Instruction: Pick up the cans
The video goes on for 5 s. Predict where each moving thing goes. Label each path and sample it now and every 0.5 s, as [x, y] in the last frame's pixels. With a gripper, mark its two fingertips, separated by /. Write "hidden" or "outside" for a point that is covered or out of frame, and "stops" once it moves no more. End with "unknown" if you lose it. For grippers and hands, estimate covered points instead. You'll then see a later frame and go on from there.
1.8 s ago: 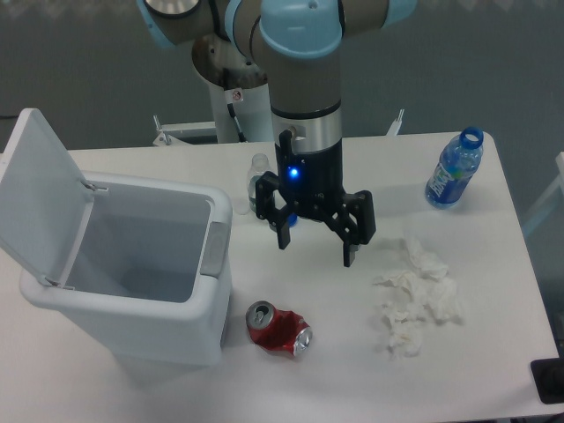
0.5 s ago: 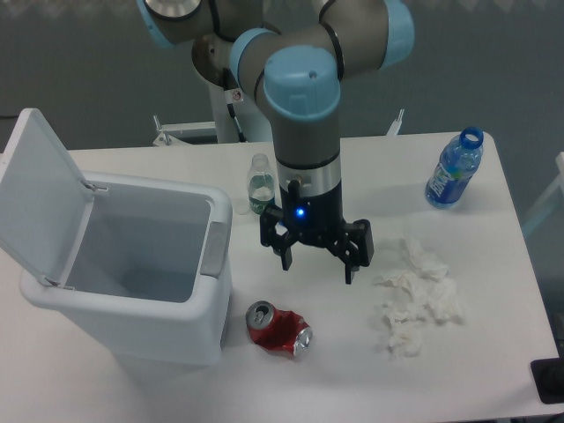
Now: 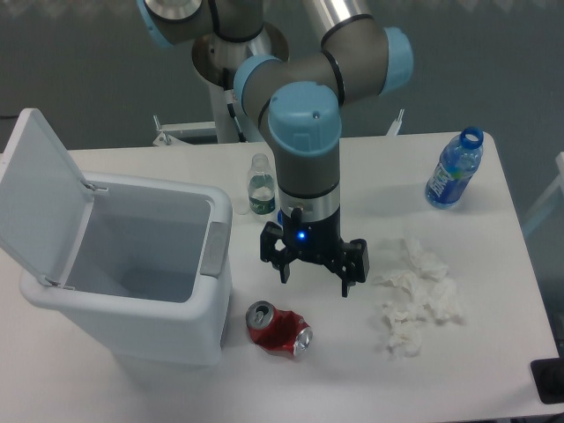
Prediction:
gripper: [342, 293]/[287, 280] [342, 301]/[287, 296] [339, 300]/[287, 311] [327, 299]/[280, 320] [310, 301]/[269, 329] [299, 303]/[262, 334] [287, 306]/[250, 337] [285, 309]/[247, 340] [289, 301]/[252, 331] [298, 302]/[262, 333] [328, 314]/[295, 348]

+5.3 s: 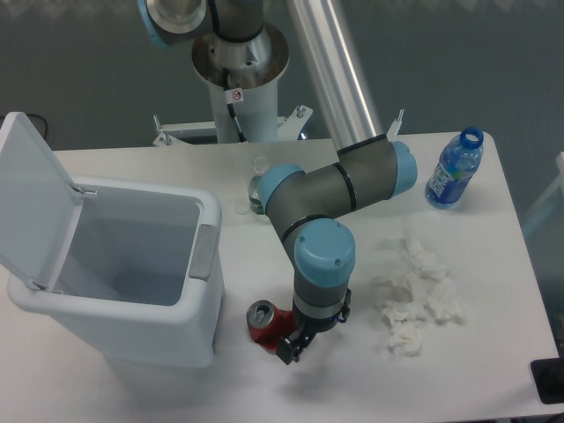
crushed red can: [279, 329] [279, 329] [279, 329] [279, 329] [279, 329] [271, 313] [257, 276] [259, 259] stops
gripper: [329, 323]/[295, 357] [326, 327]/[292, 360] [325, 327]/[292, 360] [324, 328]/[291, 361] [322, 331]/[293, 360] [316, 334]/[292, 357] [316, 337]/[295, 357] [318, 329]/[293, 346] [323, 313]/[280, 320] [323, 297]/[278, 292] [329, 278]/[283, 265]

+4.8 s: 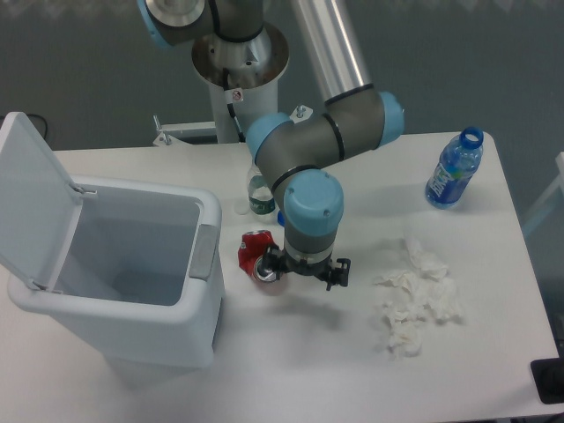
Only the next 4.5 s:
crushed red can: [260, 256] [260, 256] [260, 256] [260, 256] [260, 256] [260, 256] [261, 257] [261, 257] [262, 259] [270, 265]
gripper: [324, 285]/[281, 275] [315, 269]/[271, 253] [292, 268]/[251, 249] [287, 272]/[247, 252] [288, 273]/[248, 254] [287, 274]/[249, 256] [287, 274]/[251, 257] [284, 274]/[253, 260] [282, 274]/[256, 263] [298, 283]/[270, 272]

